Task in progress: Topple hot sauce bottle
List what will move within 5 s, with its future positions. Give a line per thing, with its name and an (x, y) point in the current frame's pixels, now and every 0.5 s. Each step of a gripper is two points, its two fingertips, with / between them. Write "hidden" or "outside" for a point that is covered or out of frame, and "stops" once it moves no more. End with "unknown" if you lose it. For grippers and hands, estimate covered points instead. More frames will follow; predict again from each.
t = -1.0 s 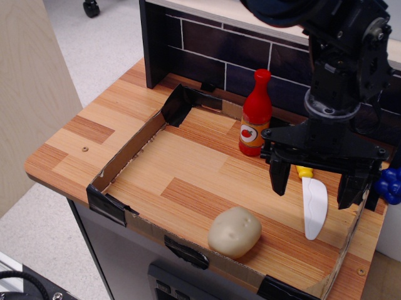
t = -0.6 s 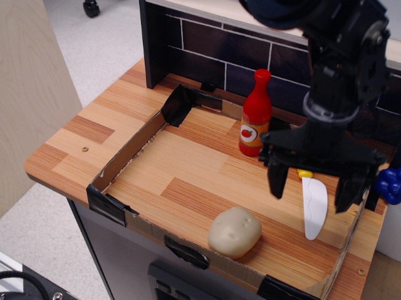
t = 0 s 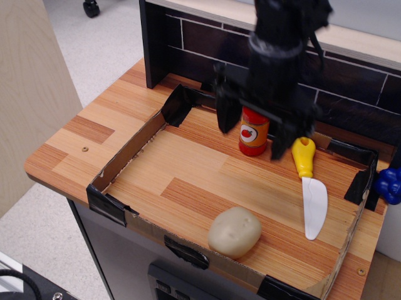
red hot sauce bottle: (256, 116) (256, 116) (256, 116) (256, 116) (258, 116) (261, 117) (251, 116) (239, 114) (231, 118) (224, 133) (217, 142)
black robot gripper: (225, 133)/(276, 159) (224, 99)/(273, 126) (232, 81)/(280, 107) (241, 80)/(285, 105) (249, 84)/(286, 106) (256, 94)/(273, 104) (236, 95)/(250, 104) (220, 104)/(236, 112) (210, 118)/(228, 124) (188, 165)/(211, 171) (162, 176)/(202, 184)

